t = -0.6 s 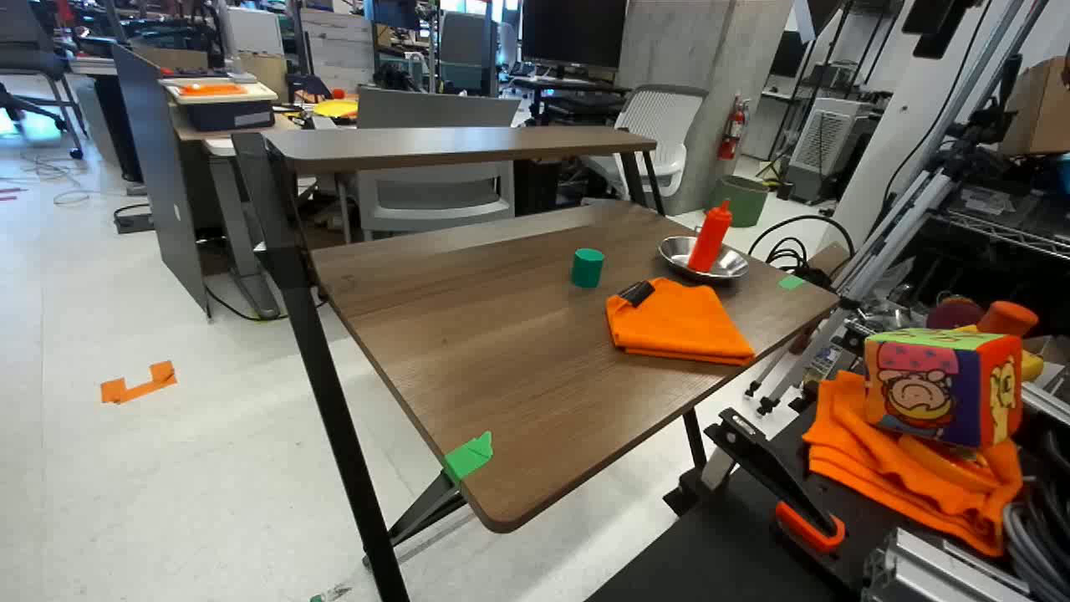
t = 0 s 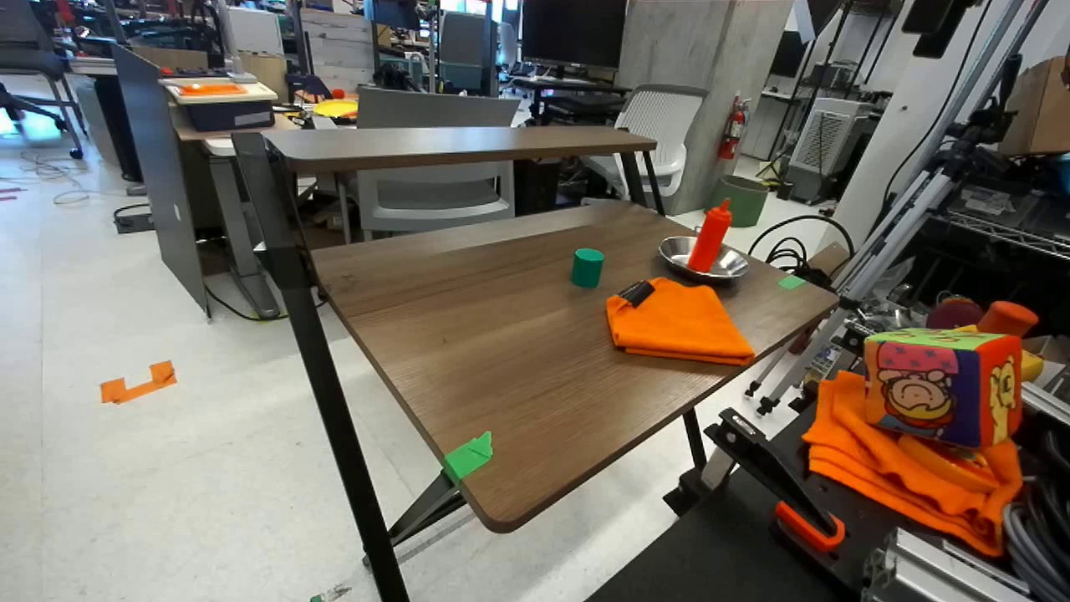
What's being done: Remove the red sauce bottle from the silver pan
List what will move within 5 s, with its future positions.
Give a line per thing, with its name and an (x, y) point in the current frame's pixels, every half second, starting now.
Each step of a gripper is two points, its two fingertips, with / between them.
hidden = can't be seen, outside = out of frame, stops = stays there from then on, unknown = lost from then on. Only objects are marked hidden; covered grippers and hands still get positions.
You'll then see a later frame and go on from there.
red sauce bottle: (711, 237) (711, 237) (711, 237) (711, 237) (711, 237) (711, 237) (710, 237) (702, 233) (670, 221) (637, 209) (614, 201)
gripper: (929, 56)/(923, 35) (921, 63)/(908, 45) (840, 101)/(810, 97) (775, 151)/(740, 153) (746, 182)/(710, 187) (741, 202)/(704, 210) (736, 220)/(710, 229) (719, 224)/(705, 230) (698, 170)/(682, 174) (661, 166)/(645, 168) (617, 208)/(602, 211)

